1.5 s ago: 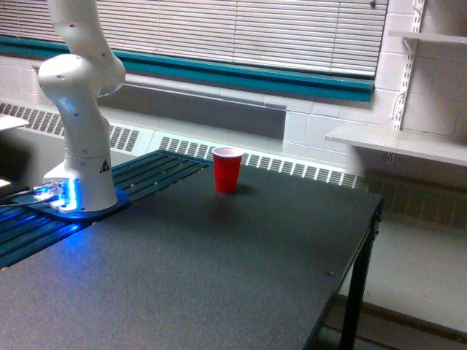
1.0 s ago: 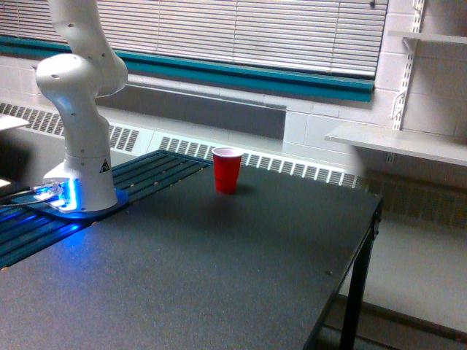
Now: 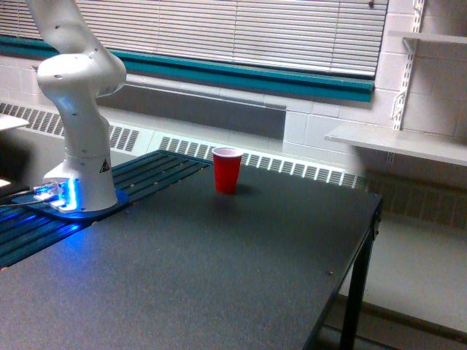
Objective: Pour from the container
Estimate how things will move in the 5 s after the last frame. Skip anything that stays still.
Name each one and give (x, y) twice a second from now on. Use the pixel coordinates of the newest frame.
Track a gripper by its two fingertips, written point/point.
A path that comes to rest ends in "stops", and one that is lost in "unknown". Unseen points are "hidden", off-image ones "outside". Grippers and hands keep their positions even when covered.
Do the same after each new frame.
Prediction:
clear plastic cup: hidden hidden hidden (242, 38) (239, 51) (235, 65) (230, 75) (223, 79) (215, 86) (210, 96) (209, 101)
gripper: outside outside (252, 17)/(252, 18) (242, 46)/(242, 47) (238, 60)/(238, 60) (234, 76)/(234, 75) (229, 83)/(230, 83) (221, 86)/(222, 85) (213, 93)/(214, 92) (208, 101)/(210, 100) (206, 106)/(208, 105)

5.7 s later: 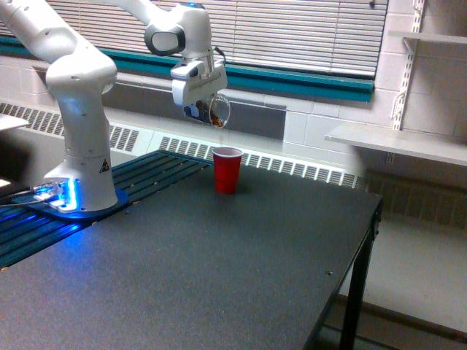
clear plastic cup: (208, 108) (207, 113) (208, 115) (208, 117) (208, 118) (209, 118) (210, 119) (211, 118) (212, 118) (213, 119) (215, 123)
gripper: (204, 112)/(206, 111) (204, 117)/(205, 117) (204, 119)/(206, 118) (204, 120)/(206, 119) (205, 122)/(206, 121) (205, 122)/(207, 121) (205, 122)/(206, 121) (206, 122)/(207, 121) (206, 120)/(208, 119) (205, 120)/(207, 119) (208, 124)/(210, 123)

